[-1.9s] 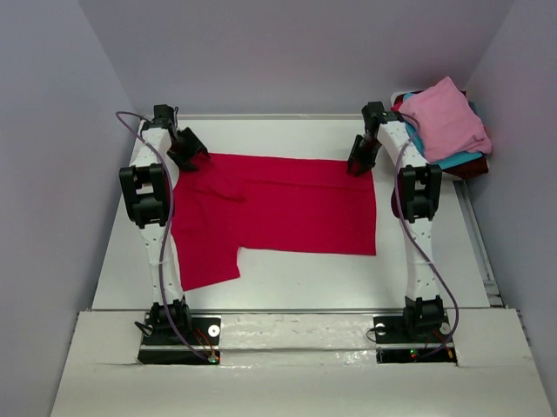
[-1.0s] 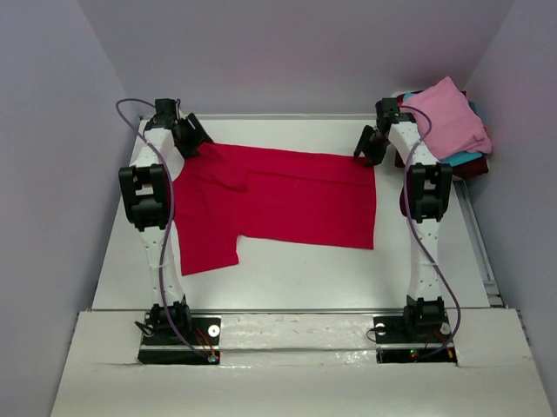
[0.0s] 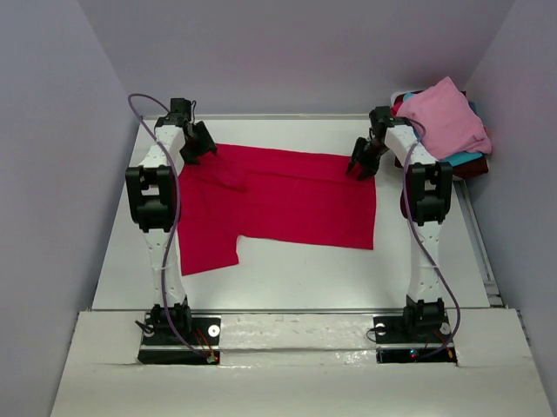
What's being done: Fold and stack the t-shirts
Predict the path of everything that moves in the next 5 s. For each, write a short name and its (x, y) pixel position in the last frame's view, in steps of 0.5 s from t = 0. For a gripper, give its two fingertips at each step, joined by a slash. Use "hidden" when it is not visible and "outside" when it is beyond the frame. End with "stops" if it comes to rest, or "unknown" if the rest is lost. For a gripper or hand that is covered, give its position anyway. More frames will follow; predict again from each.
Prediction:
robot's left gripper: (201, 163)/(215, 154) (196, 170)/(209, 164) (198, 171)/(212, 164) (204, 160)/(218, 153) (211, 165)/(222, 160) (215, 168)/(218, 167) (215, 167)/(217, 166) (212, 179)/(215, 178) (206, 193)/(219, 186) (216, 174)/(229, 168) (216, 191)/(229, 186)
robot's right gripper: (346, 174)/(357, 179) (346, 174)/(357, 179) (346, 174)/(357, 179) (346, 174)/(357, 179) (347, 174)/(357, 179) (347, 174)/(357, 179) (347, 174)/(357, 179) (346, 174)/(356, 179) (346, 174)/(356, 179) (345, 177)/(355, 183) (343, 185)/(353, 190)

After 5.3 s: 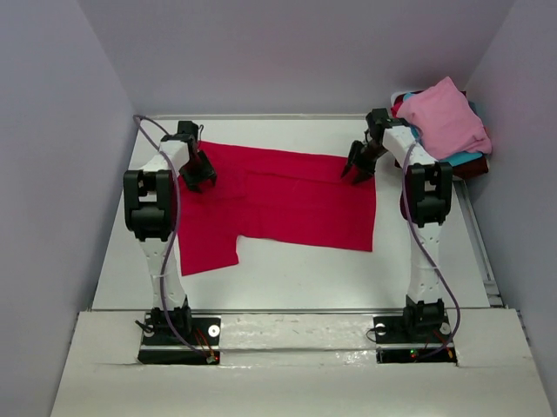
red t-shirt: (265, 202) (264, 199) (264, 190) (266, 185) stops
robot's left gripper: (202, 191)/(214, 185) (199, 189)/(211, 182) (202, 177)/(214, 170) (204, 175)/(216, 167) (200, 166)/(216, 157) (201, 206)/(218, 197) (198, 228)/(215, 216) (182, 237)/(198, 224) (190, 254)/(205, 239) (175, 239)/(192, 226) (166, 242)/(183, 234)
robot's right gripper: (341, 178)/(352, 183) (338, 174)/(348, 180) (342, 165)/(352, 173) (347, 163)/(357, 171) (356, 155)/(369, 164) (352, 213)/(365, 221) (357, 224)/(371, 233) (358, 237)/(372, 247) (357, 232)/(370, 243) stops

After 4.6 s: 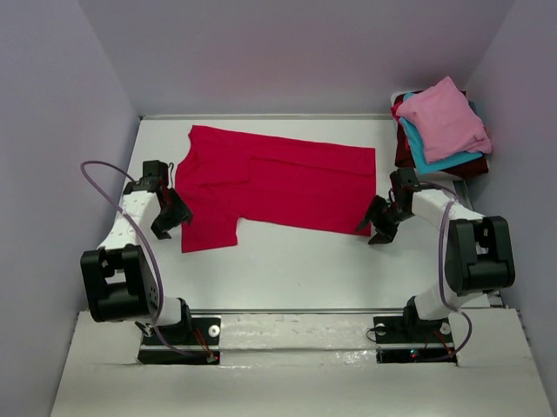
robot's left gripper: (170, 236)/(187, 225) (166, 241)/(183, 233) (189, 245)/(207, 240) (198, 247)/(216, 243) (206, 246)/(220, 243) (214, 247)/(219, 245) (215, 247)/(218, 246) stops
robot's right gripper: (355, 232)/(368, 242) (354, 231)/(367, 241) (352, 230)/(365, 241) (352, 230)/(364, 241) (352, 230)/(364, 241) (352, 230)/(364, 241) (354, 231)/(366, 241) (363, 225)/(376, 236) (364, 228)/(372, 235) (365, 230)/(370, 233) (367, 229)/(367, 229)

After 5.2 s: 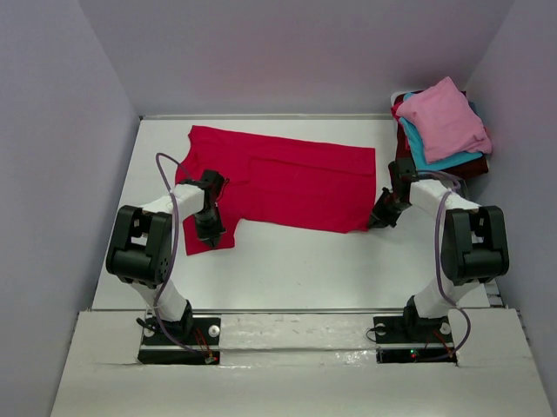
red t-shirt: (266, 185) (266, 184) (268, 180) (273, 176) (277, 168) (279, 165) stops
robot's left gripper: (214, 246)/(214, 246) (211, 245)/(211, 245) (209, 221)/(209, 221) (204, 196)/(204, 196) (204, 165)/(204, 165) (204, 152)/(204, 152) (211, 147)/(211, 147) (216, 147)/(216, 147) (214, 141)/(214, 141) stops
robot's right gripper: (367, 226)/(368, 227) (368, 225)/(368, 225) (369, 207)/(369, 207) (370, 192)/(370, 192) (374, 176)/(374, 176) (373, 169)/(373, 169) (376, 163)/(376, 163) (379, 172)/(379, 172) stops

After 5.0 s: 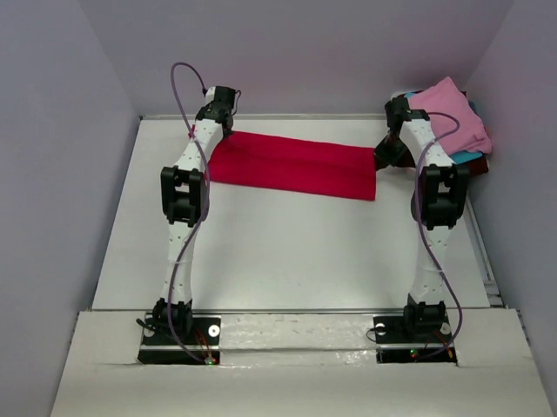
robot's left gripper: (215, 137)/(215, 137) (212, 138)/(221, 136) (208, 152)/(221, 150) (202, 139)/(216, 136) (205, 148)/(218, 146) (207, 158)/(220, 156) (210, 151)/(223, 148) (211, 145)/(224, 141) (215, 133)/(228, 129) (214, 143)/(227, 138) (201, 137)/(215, 131)
robot's right gripper: (381, 169)/(381, 169) (378, 167)/(384, 172) (374, 165)/(387, 175) (360, 172)/(366, 176) (352, 183)/(352, 183) (352, 188)/(352, 188) (353, 192)/(353, 192) (355, 193)/(355, 193) (355, 195)/(355, 195) (355, 194)/(355, 194) (355, 172)/(355, 172)

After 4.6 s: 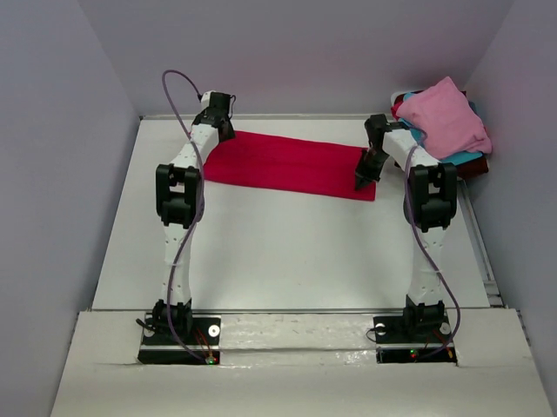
red t-shirt: (281, 163) (281, 163) (281, 163) (281, 163) (280, 164) (278, 169) (280, 175) (283, 176) stops
robot's left gripper: (213, 142)/(225, 137) (201, 144)/(215, 138) (202, 162)/(215, 156) (202, 169)/(214, 163) (200, 168)/(212, 160) (203, 165)/(213, 158) (210, 161)/(220, 155) (215, 160)/(225, 155) (216, 159)/(226, 154) (218, 158)/(229, 153) (232, 150)/(244, 144)
robot's right gripper: (356, 190)/(356, 190) (355, 175)/(355, 175) (362, 172)/(362, 172) (362, 174)/(362, 174) (361, 179)/(361, 179) (351, 197)/(351, 197) (340, 226)/(340, 226) (339, 246)/(339, 246) (333, 195)/(340, 196) (344, 200)/(353, 201) (346, 207)/(355, 207)

